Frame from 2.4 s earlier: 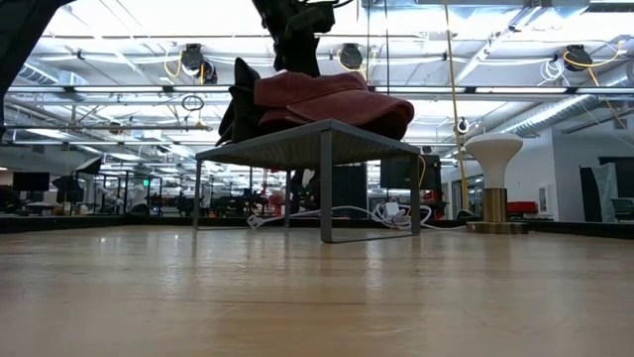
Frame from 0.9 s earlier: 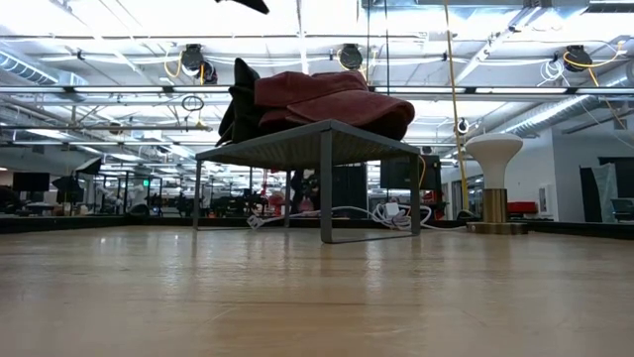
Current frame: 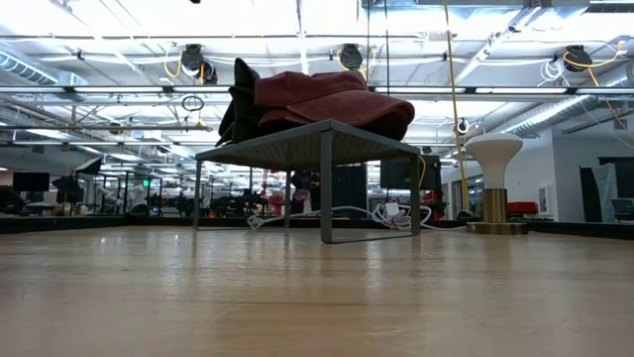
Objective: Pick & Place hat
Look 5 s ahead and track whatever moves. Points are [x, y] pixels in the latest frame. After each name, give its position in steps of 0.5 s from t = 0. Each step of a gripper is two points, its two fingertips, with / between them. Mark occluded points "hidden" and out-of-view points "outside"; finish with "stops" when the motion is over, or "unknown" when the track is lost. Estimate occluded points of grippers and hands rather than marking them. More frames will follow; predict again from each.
maroon cap: hidden hidden hidden hidden hidden hidden hidden hidden [18, 201] [49, 102] [47, 35]
robot's left gripper: [199, 3]/outside outside outside outside outside outside outside outside outside outside outside

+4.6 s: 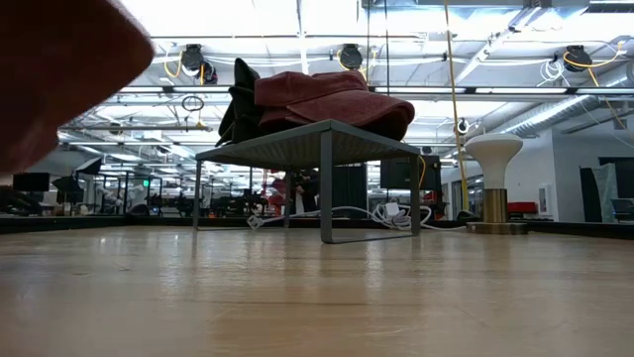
maroon cap: [59, 69] [44, 26] [118, 16] [194, 10] [270, 15] [291, 17] [339, 16] [385, 5] hidden hidden hidden

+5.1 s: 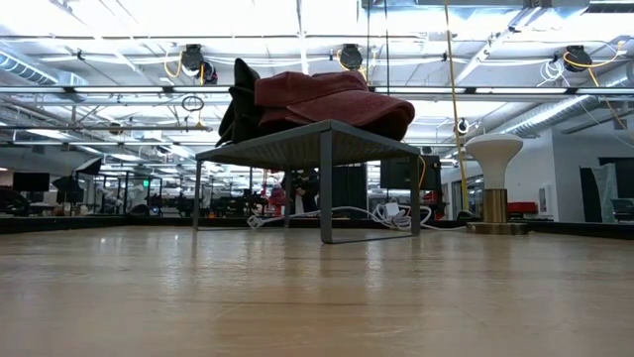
maroon cap: hidden hidden hidden hidden [303, 5] [331, 9] [366, 14] [354, 28] [337, 45] [333, 62] [328, 76]
robot's left gripper: outside outside outside outside outside outside outside outside outside [327, 36]/[328, 32] [306, 68]/[308, 66]

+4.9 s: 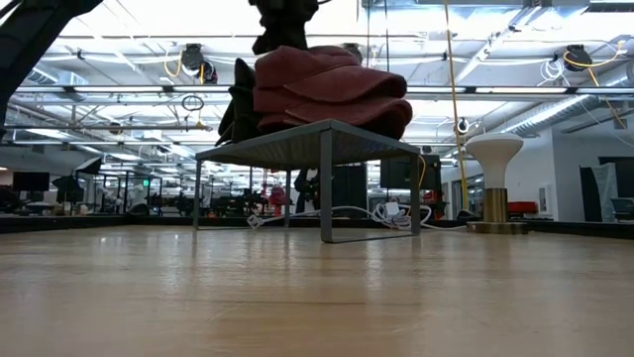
robot's left gripper: [306, 64]/[308, 62] [307, 91]/[309, 89] [303, 95]/[317, 84] [298, 60]/[315, 45] [331, 57]/[346, 42] [331, 100]/[345, 93] [328, 87]/[342, 80] [306, 33]/[317, 19] outside outside [193, 45]/[195, 25]
robot's right gripper: outside outside outside outside outside outside outside outside outside outside [408, 31]/[405, 51]

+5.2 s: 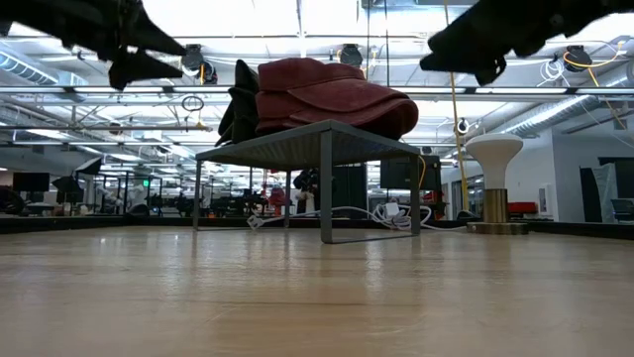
robot's left gripper: [186, 70]/[188, 50] [182, 99]/[183, 79] [181, 120]/[181, 101] [182, 108]/[181, 88] [182, 109]/[181, 89] [179, 107]/[178, 88] [169, 111]/[168, 92] stops
robot's right gripper: [419, 49]/[414, 67] [457, 65]/[442, 89] [499, 76]/[478, 99] [494, 78]/[477, 95] [507, 92]/[491, 106] [510, 90]/[496, 103] [513, 101]/[499, 113] [512, 97]/[498, 111] [508, 73]/[495, 90] stops

